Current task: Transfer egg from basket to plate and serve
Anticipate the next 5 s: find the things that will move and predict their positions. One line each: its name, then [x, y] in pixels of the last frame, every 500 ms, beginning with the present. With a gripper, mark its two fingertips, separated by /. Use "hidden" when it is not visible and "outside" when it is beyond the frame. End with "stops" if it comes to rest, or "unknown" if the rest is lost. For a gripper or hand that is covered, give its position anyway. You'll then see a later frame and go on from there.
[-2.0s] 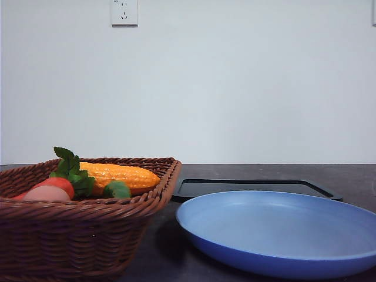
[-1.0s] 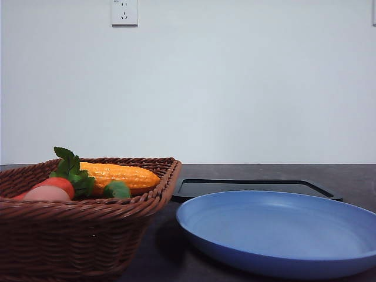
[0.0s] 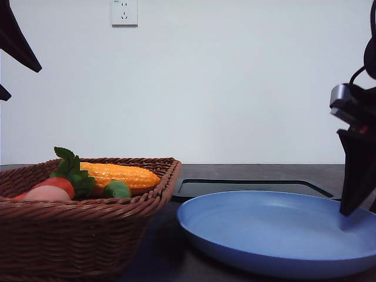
pinkish-brown egg: [46, 204] [46, 204] [46, 204] [46, 204] [48, 204] [52, 204] [53, 205] [54, 205] [89, 145] [160, 0] [212, 49]
blue plate: [283, 233] [289, 233] [325, 192] [337, 177] [336, 177] [336, 177] [333, 174] [326, 166] [314, 107] [270, 125] [240, 124]
robot's left gripper: [15, 96]/[36, 75] [18, 94]/[41, 70] [46, 106]/[72, 78] [45, 152]/[80, 139] [39, 210]/[77, 204] [44, 211]/[81, 206] [44, 226]/[79, 221] [55, 224]/[72, 222] [90, 155]/[106, 151] outside [216, 62]/[234, 52]
robot's right gripper: [345, 219]/[351, 222] [355, 210]/[355, 210] outside outside outside outside outside outside outside [331, 116]/[331, 116] [304, 123]/[304, 123]

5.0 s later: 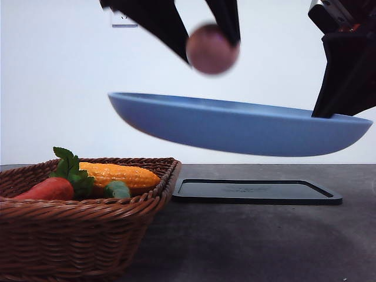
pinkish-brown egg: [212, 49] [219, 104] [219, 109] [239, 123] [255, 150] [239, 161] [225, 177] stops
blue plate: [240, 124] [243, 127] [246, 132] [251, 142] [255, 156] [248, 164] [244, 182] stops
robot's left gripper: [216, 62]/[234, 52] [222, 113]/[243, 107] [217, 112]/[252, 101] outside outside outside outside outside outside [57, 12]/[57, 12] [41, 54]/[42, 54]
robot's right gripper: [304, 123]/[304, 123] [307, 125]/[307, 125] [310, 126]/[310, 126] [319, 146]/[319, 146] [304, 148]/[304, 148] [290, 176]/[290, 176] [282, 174]/[293, 181] [306, 109]/[307, 109] outside outside [319, 33]/[319, 33]

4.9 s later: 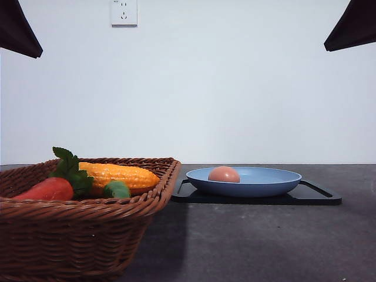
robot's left gripper: [41, 54]/[41, 54] [40, 53]/[40, 53] outside outside outside stops
robot's right gripper: [320, 35]/[320, 35] [319, 32]/[319, 32] [319, 32]/[319, 32] [319, 32]/[319, 32] [319, 32]/[319, 32] [319, 32]/[319, 32] [350, 21]/[350, 21] outside outside outside outside

